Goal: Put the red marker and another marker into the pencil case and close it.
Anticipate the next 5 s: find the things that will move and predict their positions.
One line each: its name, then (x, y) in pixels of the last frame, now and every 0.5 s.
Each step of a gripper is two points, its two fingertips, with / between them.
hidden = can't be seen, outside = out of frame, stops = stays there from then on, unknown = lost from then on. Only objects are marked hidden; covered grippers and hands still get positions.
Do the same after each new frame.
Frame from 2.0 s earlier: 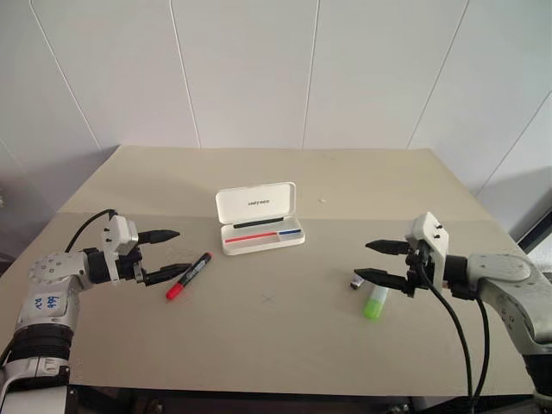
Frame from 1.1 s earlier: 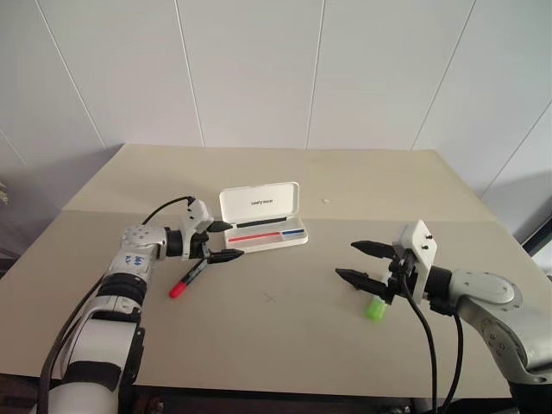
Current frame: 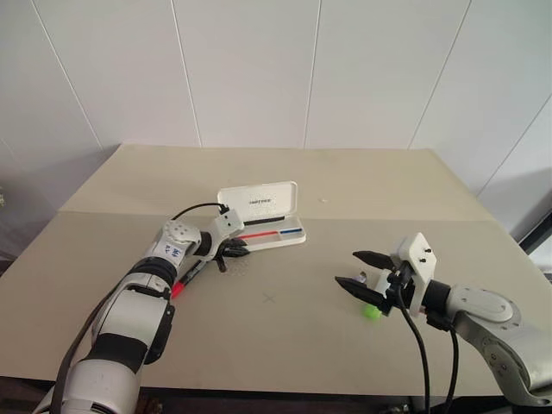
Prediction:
white pencil case: (260, 218) (256, 202) (266, 223) (276, 245) (285, 273) stops
left gripper: (247, 244)/(250, 252) (247, 235)/(251, 241) (250, 257)/(253, 264) (253, 280)/(255, 288) (259, 306)/(259, 314) (273, 290)/(267, 334) (271, 278)/(271, 326) (198, 216)/(221, 248) (180, 251)/(207, 269) (183, 267)/(208, 284) (193, 272)/(205, 279)
right gripper: (353, 254)/(335, 278) (355, 248)/(339, 273) (363, 255)/(349, 283) (371, 263)/(360, 293) (370, 265)/(360, 295) (371, 264)/(360, 294) (367, 261)/(359, 292) (361, 264)/(356, 296) stops

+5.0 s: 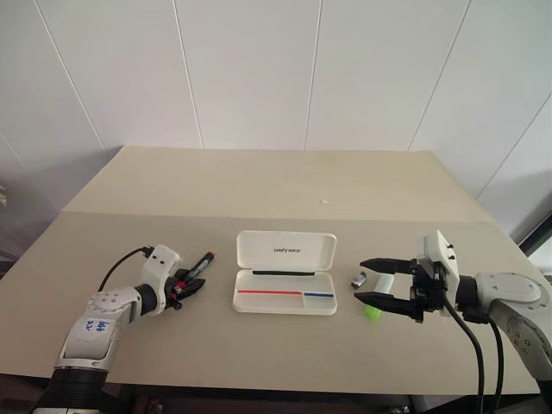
red and black marker: (191, 275) (198, 241) (204, 197) (285, 260) (294, 273) (299, 275) (293, 278) stops
left gripper: (193, 272)/(205, 279) (201, 237)/(207, 243) (207, 193)/(212, 200) (283, 254)/(285, 267) (294, 267)/(296, 279) (298, 269)/(300, 282) (297, 262)/(299, 299) (277, 258)/(280, 296) (256, 253)/(260, 293) (241, 248)/(247, 287) (241, 245)/(248, 284)
right gripper: (360, 264)/(354, 294) (359, 264)/(352, 294) (358, 263)/(351, 293) (360, 269)/(352, 299) (365, 269)/(355, 299) (366, 269)/(356, 299) (367, 269)/(356, 298) (377, 268)/(360, 288) (388, 268)/(364, 277) (398, 271)/(371, 278) (398, 277)/(371, 279)

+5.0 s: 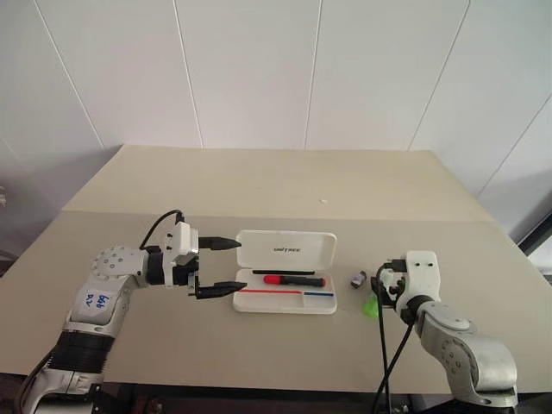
green highlighter: (379, 296) (377, 293) (387, 302) (392, 299) (393, 286) (365, 272) (324, 278) (283, 285) (266, 294) (266, 298) (267, 300)
left gripper: (241, 245)/(248, 284) (240, 245)/(247, 285) (241, 244)/(247, 284) (243, 243)/(249, 283) (242, 244)/(248, 283) (235, 247)/(241, 286) (221, 254)/(226, 293) (207, 262)/(212, 300) stops
right gripper: (398, 277)/(371, 279) (390, 285)/(367, 283) (397, 292)/(378, 288) (398, 289)/(380, 288) (391, 271)/(374, 277) (355, 254)/(341, 265) (310, 264)/(301, 278) (264, 274)/(261, 291) (246, 281)/(244, 299) (243, 279)/(240, 304) (248, 274)/(244, 305)

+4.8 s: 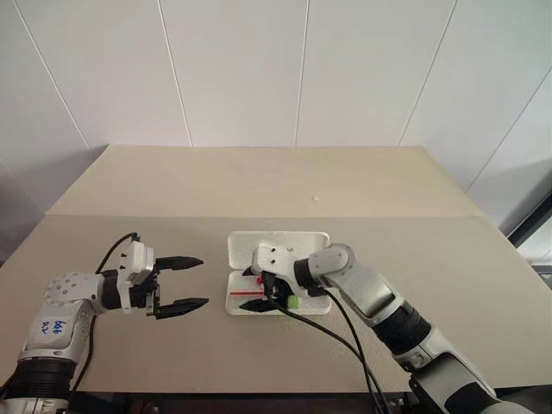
small grey eraser: hidden hidden hidden (358, 279) (358, 279) (358, 279) (359, 280) (367, 271) (353, 276) (333, 285) (317, 293)
left gripper: (204, 262)/(209, 300) (204, 261)/(209, 299) (203, 263)/(210, 302) (212, 259)/(218, 298) (216, 258)/(220, 296) (216, 258)/(221, 296) (216, 258)/(221, 296) (217, 258)/(221, 296) (217, 261)/(221, 300) (216, 265)/(220, 304) (215, 268)/(220, 308)
right gripper: (242, 274)/(239, 307) (256, 273)/(253, 303) (274, 261)/(267, 292) (353, 262)/(337, 286) (373, 261)/(348, 274) (376, 272)/(349, 275) (368, 279)/(352, 280) (370, 269)/(360, 274) (355, 272)/(347, 282) (334, 280)/(330, 293) (317, 286)/(315, 302)

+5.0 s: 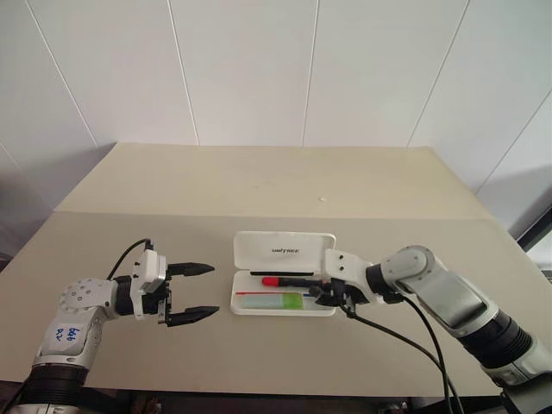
white pencil case: (285, 273) (285, 273) (285, 273) (285, 273) (285, 273) (285, 278) (285, 289) stops
left gripper: (215, 268)/(220, 308) (216, 267)/(221, 306) (216, 230)/(228, 265) (220, 194)/(233, 217) (243, 216)/(248, 222) (253, 238)/(256, 241) (257, 259)/(259, 262) (255, 277)/(257, 281) (258, 279)/(259, 283) (261, 261)/(263, 265) (248, 244)/(253, 261)
right gripper: (317, 286)/(315, 302) (317, 278)/(314, 310) (320, 258)/(316, 292) (349, 235)/(339, 265) (361, 232)/(347, 260) (365, 236)/(352, 265) (384, 239)/(378, 269) (385, 241)/(380, 272) (381, 242)/(378, 274) (378, 242)/(376, 274) (376, 238)/(373, 269)

